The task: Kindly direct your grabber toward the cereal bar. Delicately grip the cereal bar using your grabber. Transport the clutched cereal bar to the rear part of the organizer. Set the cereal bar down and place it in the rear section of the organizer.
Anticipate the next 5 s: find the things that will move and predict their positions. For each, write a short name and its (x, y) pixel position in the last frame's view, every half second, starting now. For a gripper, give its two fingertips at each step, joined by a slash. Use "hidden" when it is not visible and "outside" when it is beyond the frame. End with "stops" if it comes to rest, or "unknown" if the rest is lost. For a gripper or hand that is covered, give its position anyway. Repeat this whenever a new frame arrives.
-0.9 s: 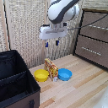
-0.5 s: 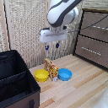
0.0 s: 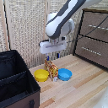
yellow cereal bar box: (51, 70) (51, 70) (51, 70) (51, 70) (50, 70) (50, 62) (50, 50) (47, 40) (43, 36) (39, 32) (32, 32)
gripper: (58, 57)/(49, 59) (57, 64)/(48, 66) (55, 67)/(46, 69) (55, 67)/(46, 69) (53, 67)/(48, 68) (52, 60)/(49, 60) (51, 46)/(48, 47) (47, 37)/(44, 37) (46, 32)/(43, 31) (42, 29)/(39, 29) (36, 29)/(33, 28)

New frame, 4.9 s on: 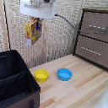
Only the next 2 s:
yellow cereal bar box: (34, 31) (25, 35) (17, 41) (10, 47) (5, 54)
gripper: (37, 29)/(34, 28) (29, 32)/(27, 31) (20, 37)/(18, 36) (12, 43)/(10, 41) (6, 50)/(5, 48)

